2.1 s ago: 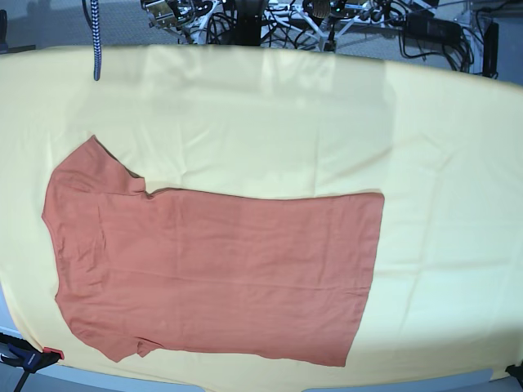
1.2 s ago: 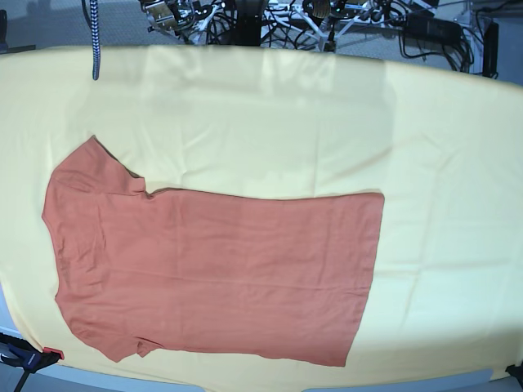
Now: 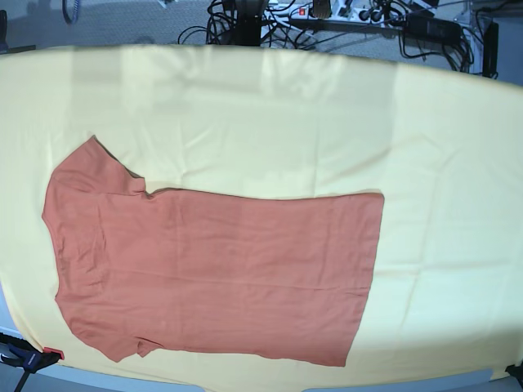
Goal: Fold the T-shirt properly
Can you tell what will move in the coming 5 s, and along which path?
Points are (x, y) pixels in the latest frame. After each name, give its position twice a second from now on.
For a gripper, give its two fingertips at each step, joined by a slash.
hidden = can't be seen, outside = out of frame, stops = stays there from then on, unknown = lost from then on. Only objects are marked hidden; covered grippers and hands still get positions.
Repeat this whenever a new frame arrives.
salmon red T-shirt: (204, 265) (204, 265) (204, 265) (204, 265) (204, 265) (204, 265) (204, 265) (204, 265) (207, 247) (210, 227) (212, 203)
robot's left gripper: outside outside (390, 34)/(389, 34) (395, 112)/(395, 112) (410, 159)/(398, 132) (393, 204)/(388, 174) (359, 223)/(357, 202) (355, 216)/(355, 213) (367, 213)/(367, 211) (384, 179)/(384, 177) (388, 116)/(389, 114)
robot's right gripper: outside outside outside (77, 72)/(76, 73) (88, 148)/(81, 153) (115, 131)/(93, 148) (116, 141)/(94, 158) (113, 147)/(94, 163) (91, 167)/(90, 169) (81, 132)/(80, 134) (81, 89)/(79, 91)

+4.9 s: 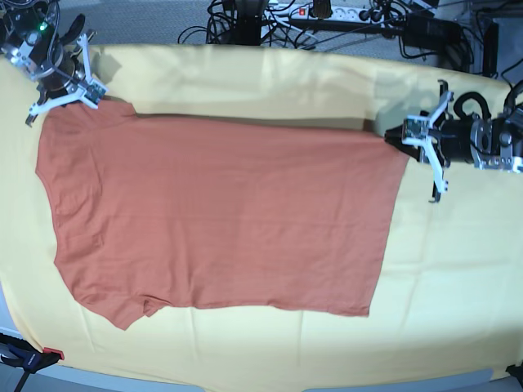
salmon red T-shirt: (212, 212) (212, 191) (212, 174) (212, 185) (212, 197) stops
robot's left gripper: (389, 141)/(389, 139) (391, 90)/(392, 88) (386, 86)/(387, 84) (360, 138)/(361, 136) (363, 185)/(363, 183) (367, 190)/(367, 187) (369, 200)/(365, 175) (420, 261)/(397, 237) (410, 275)/(389, 274) (367, 275)/(349, 274) (361, 271)/(360, 271)
robot's right gripper: (83, 99)/(82, 101) (74, 58)/(72, 61) (83, 75)/(81, 78) (84, 131)/(82, 133) (90, 161)/(88, 163) (84, 171)/(82, 172) (89, 162)/(74, 175) (86, 174)/(65, 190) (84, 176)/(63, 192) (82, 178)/(61, 193) (80, 232)/(56, 240)

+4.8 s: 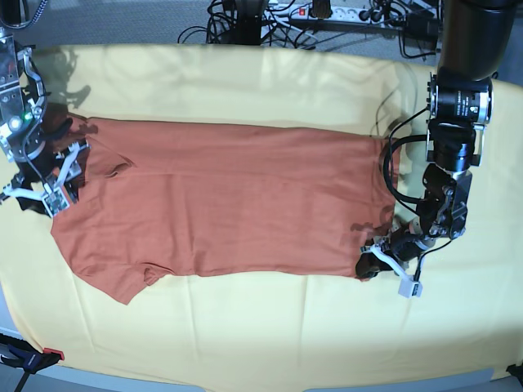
salmon red T-shirt: (212, 201) (212, 201) (212, 201) (211, 201) (210, 201) (208, 200) (204, 192) (200, 185) (197, 178) stops
robot's left gripper: (361, 272)/(360, 272) (361, 270)/(359, 270) (361, 270)/(359, 270) (360, 270)/(359, 270) (347, 273)/(346, 272) (330, 251)/(329, 250) (357, 225)/(356, 224) (357, 208)/(356, 207) (364, 204)/(364, 203) (368, 203)/(358, 190) (363, 175)/(353, 163)
robot's right gripper: (79, 202)/(56, 215) (76, 266)/(54, 266) (72, 263)/(54, 258) (67, 269)/(65, 268) (89, 271)/(87, 271) (74, 264)/(72, 264) (72, 261)/(70, 261) (60, 259)/(58, 259) (52, 254)/(50, 254) (61, 267)/(40, 263) (114, 270)/(93, 267)

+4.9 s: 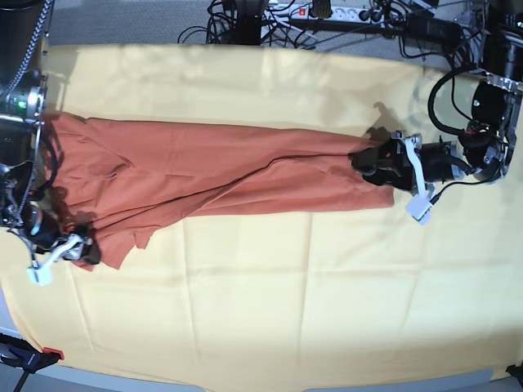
salmon red T-shirt: (199, 176) (199, 176) (199, 176) (199, 175) (200, 173) (202, 172) (204, 170) stops
robot's left gripper: (364, 177)/(354, 165) (361, 177)/(350, 165) (352, 172)/(342, 160) (352, 172)/(342, 159) (353, 172)/(342, 159) (353, 171)/(343, 158) (357, 177)/(346, 164) (358, 177)/(347, 164) (406, 218)/(393, 208) (445, 184)/(433, 181) (443, 187)/(427, 186)
robot's right gripper: (99, 270)/(79, 266) (128, 271)/(105, 274) (141, 253)/(116, 262) (130, 260)/(129, 261) (111, 260)/(109, 261) (92, 238)/(90, 239) (86, 201)/(84, 202) (84, 185)/(83, 185) (78, 238)/(61, 245) (93, 182)/(92, 183) (102, 173)/(101, 173)

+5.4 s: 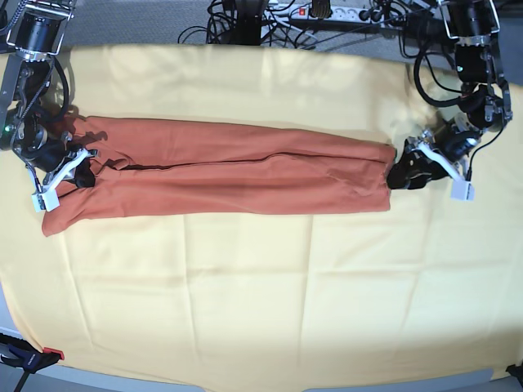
salmon red T-shirt: (208, 169) (207, 169) (205, 169) (202, 168) (203, 168) (214, 167) (202, 166) (177, 167) (170, 167) stops
robot's left gripper: (407, 188)/(390, 186) (379, 182)/(363, 182) (363, 180)/(354, 179) (355, 180)/(353, 179) (350, 174)/(348, 173) (386, 186)/(385, 184) (353, 184)/(352, 183) (250, 199)/(248, 197) (223, 199)/(209, 184) (220, 199)/(220, 198) (263, 196)/(262, 195)
robot's right gripper: (103, 172)/(102, 172) (103, 171)/(103, 172) (103, 171)/(103, 172) (103, 171)/(103, 171) (104, 171)/(103, 171) (104, 171)/(103, 171) (104, 171)/(103, 171) (104, 171)/(103, 171) (104, 171)/(103, 171) (103, 185)/(95, 187) (40, 229)/(21, 230)

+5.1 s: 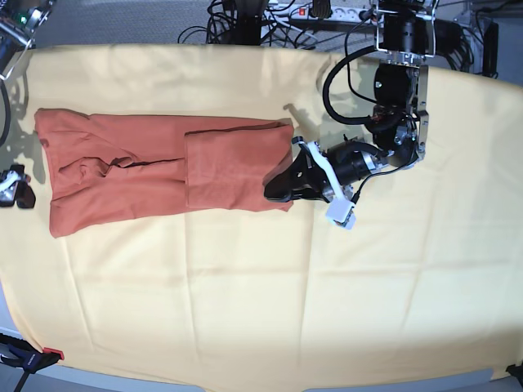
salmon red T-shirt: (168, 167) (168, 167) (168, 167) (170, 167) (182, 167) (200, 168) (230, 166) (240, 166) (246, 166) (253, 167) (258, 168)
robot's left gripper: (269, 195)/(268, 195) (326, 211)/(326, 211) (336, 210)/(336, 210) (336, 211)/(336, 211) (351, 211)/(351, 211) (356, 211)/(355, 211) (354, 206)/(354, 206) (353, 194)/(352, 194) stops
robot's right gripper: (34, 213)/(15, 212) (52, 186)/(37, 178) (87, 173)/(77, 168) (96, 172)/(94, 172) (99, 200)/(98, 200) (155, 187)/(153, 189) (241, 171)/(239, 174) (292, 158)/(272, 179) (336, 135)/(322, 168) (354, 121)/(345, 157) (341, 177)/(325, 213)

